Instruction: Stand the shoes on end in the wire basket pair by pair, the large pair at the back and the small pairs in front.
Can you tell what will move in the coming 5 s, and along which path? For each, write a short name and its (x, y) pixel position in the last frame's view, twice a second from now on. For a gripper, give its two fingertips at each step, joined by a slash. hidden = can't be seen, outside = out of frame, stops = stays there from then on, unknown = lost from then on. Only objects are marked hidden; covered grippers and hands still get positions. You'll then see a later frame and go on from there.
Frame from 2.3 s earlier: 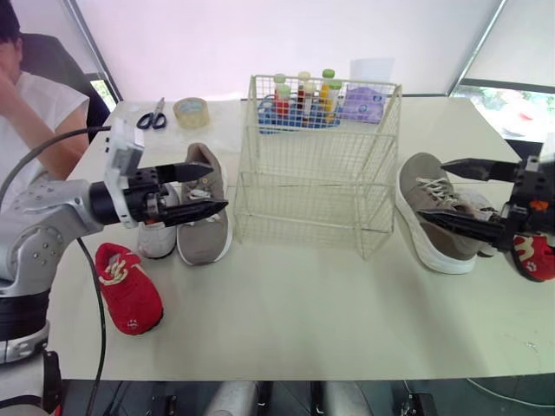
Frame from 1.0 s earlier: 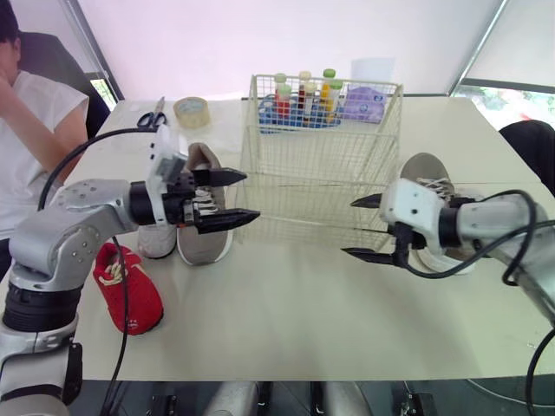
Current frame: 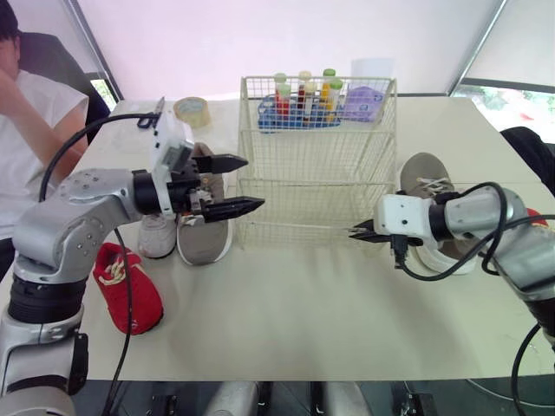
large grey sneaker: (438, 214) (438, 214) (438, 214) (438, 214) (438, 214) (438, 214) (433, 213) (461, 132) (357, 68) (319, 112) (301, 115)
left gripper: (248, 162)/(265, 201) (250, 163)/(266, 201) (250, 163)/(265, 202) (256, 164)/(271, 203) (263, 166)/(276, 205) (263, 165)/(276, 204) (262, 164)/(277, 203) (262, 146)/(277, 184) (236, 86)/(253, 109) (217, 83)/(235, 102) (221, 102)/(236, 117)
right gripper: (353, 227)/(349, 237) (356, 233)/(352, 243) (400, 144)/(382, 198) (428, 177)/(410, 216) (457, 211)/(438, 234) (458, 212)/(438, 233) (457, 219)/(447, 228) (498, 151)/(490, 159) (438, 69)/(427, 90) (388, 114)/(384, 132) (375, 101)/(367, 135)

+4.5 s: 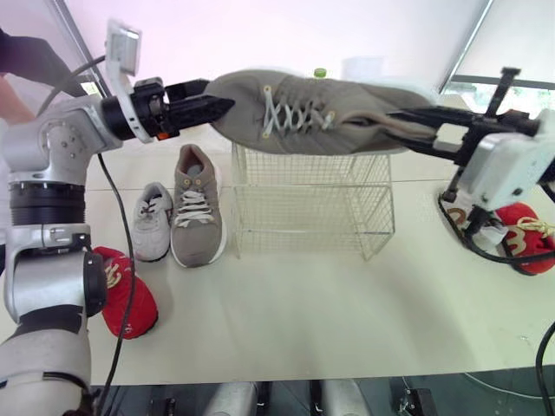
large grey sneaker: (319, 112) (301, 115) (319, 104) (356, 77) (350, 64) (340, 52) (356, 33) (373, 29) (368, 69) (363, 89) (350, 104)
small red sneaker: (528, 239) (528, 239) (528, 239) (528, 239) hidden hidden hidden (521, 234) stops
left gripper: (217, 83)/(235, 102) (221, 102)/(236, 117) (232, 102)/(246, 113) (248, 93)/(262, 101) (247, 90)/(260, 97) (241, 93)/(253, 102) (236, 114)/(250, 129) (232, 131)/(249, 152) (234, 129)/(252, 152) stops
right gripper: (388, 114)/(384, 132) (375, 101)/(367, 135) (466, 98)/(442, 128) (447, 94)/(419, 107) (422, 71)/(400, 68) (408, 48)/(392, 33) outside (428, 0)/(420, 3) (405, 37)/(386, 60) (389, 67)/(368, 93) (392, 71)/(373, 112)

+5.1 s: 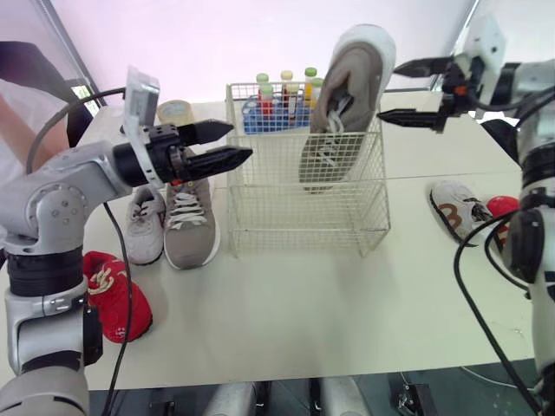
large grey sneaker: (347, 107) (347, 107) (354, 109) (357, 110) stops
large grey sneaker: (193, 210) (193, 210) (196, 208) (191, 206) (186, 69) (245, 9) (269, 46) (294, 83) (301, 103) (300, 107) (301, 107)
left gripper: (235, 127)/(253, 151) (149, 107)/(180, 122) (181, 157)/(196, 154) (190, 175)/(194, 164) (163, 19)/(161, 4) outside outside (274, 40)/(324, 85) (261, 74)/(304, 109) (251, 115)/(279, 142) (257, 127)/(275, 159)
right gripper: (393, 71)/(376, 115) (403, 62)/(385, 131) (359, 91)/(344, 165) (341, 103)/(327, 178) (342, 97)/(327, 171) (341, 97)/(322, 170) (344, 97)/(324, 171) (347, 98)/(325, 171) (358, 101)/(333, 172) (425, 132)/(390, 180) (505, 179)/(464, 198)

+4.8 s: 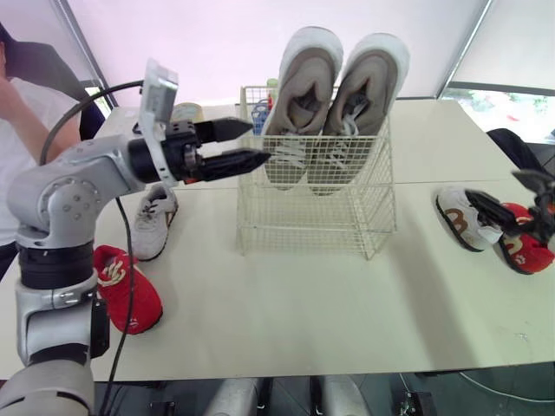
large grey sneaker: (302, 107) (301, 107) (299, 107) (294, 106) (287, 104) stops
small white sneaker: (468, 218) (465, 216) (462, 215) (420, 175) (368, 126) (332, 96) (320, 97) (316, 87) (330, 47) (313, 43) (321, 47)
left gripper: (253, 126)/(271, 155) (263, 130)/(281, 164) (274, 134)/(291, 172) (272, 125)/(287, 156) (267, 111)/(280, 133) (264, 101)/(276, 114) (263, 94)/(275, 103) (266, 83)/(279, 86) (277, 55)/(289, 51) (269, 47)/(281, 42) (274, 53)/(286, 49)
right gripper: (512, 172)/(465, 192) (495, 190)/(463, 207) (479, 207)/(462, 221) (442, 177)/(426, 190) (400, 135)/(383, 146) (383, 101)/(361, 122) (402, 81)/(373, 130) (412, 67)/(379, 122) (380, 69)/(361, 56) (356, 49)/(344, 31) (350, 49)/(339, 42)

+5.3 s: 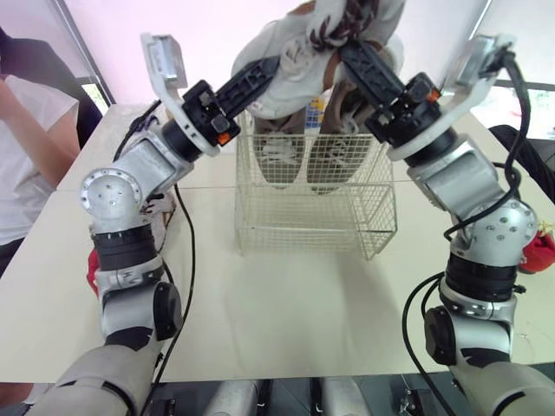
large grey sneaker: (283, 103) (281, 102) (279, 102) (280, 101) (282, 101) (284, 101) (285, 101) (285, 101) (285, 101) (287, 103) (294, 105)
small white sneaker: (317, 50) (342, 80) (366, 109) (370, 130) (361, 146) (352, 163) (349, 169) stops
small white sneaker: (151, 224) (151, 224) (151, 224) (151, 224) (151, 224) (151, 224) (151, 224) (149, 222) (160, 144) (211, 86) (267, 104)
left gripper: (269, 59)/(281, 57) (259, 87)/(274, 91) (249, 115)/(267, 125) (228, 136)/(244, 145) (198, 152)/(212, 154) (168, 168)/(180, 164) (156, 192)/(166, 184) (154, 208)/(162, 196) (155, 129)/(156, 111) (202, 63)/(199, 43) (253, 73)/(258, 76)
right gripper: (349, 48)/(340, 41) (365, 71)/(356, 73) (381, 95)/(372, 106) (378, 108)/(370, 136) (363, 114)/(356, 164) (348, 121)/(341, 192) (335, 127)/(329, 205) (329, 131)/(324, 207) (336, 139)/(329, 208) (351, 140)/(339, 202) (360, 137)/(344, 197)

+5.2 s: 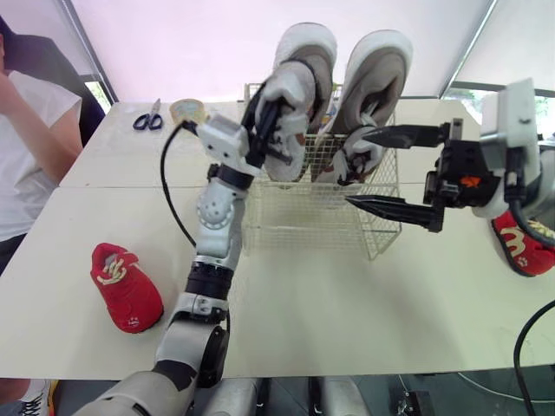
white wire basket: (316, 169) (334, 173) (330, 173) (327, 172) (323, 171) (317, 170) stops
large grey sneaker: (362, 112) (378, 118) (375, 116) (371, 115) (367, 113) (360, 111) stops
large grey sneaker: (298, 105) (312, 111) (308, 109) (304, 108) (299, 106) (292, 105) stops
small white sneaker: (349, 169) (362, 175) (359, 174) (356, 173) (352, 171) (347, 170) stops
small white sneaker: (285, 120) (282, 159) (280, 163) (278, 168) (275, 172) (270, 172) stops
small red sneaker: (524, 238) (535, 251) (534, 249) (532, 247) (530, 245) (526, 241) (517, 204) (473, 40) (381, 89) (306, 124) (304, 107)
left gripper: (267, 85)/(277, 102) (265, 123)/(282, 151) (263, 134)/(277, 162) (260, 144)/(273, 174) (258, 153)/(270, 184) (262, 156)/(275, 191) (263, 147)/(278, 180) (262, 105)/(273, 120) (260, 111)/(273, 122) (258, 112)/(271, 119) (255, 101)/(267, 104)
right gripper: (362, 137)/(344, 198) (363, 136)/(347, 198) (423, 166)/(407, 202) (483, 196)/(467, 207) (534, 224)/(516, 219) (545, 239)/(521, 252) (537, 207)/(515, 218) (492, 57)/(475, 70) (411, 92)/(405, 114) (362, 112)/(358, 146) (425, 82)/(397, 133)

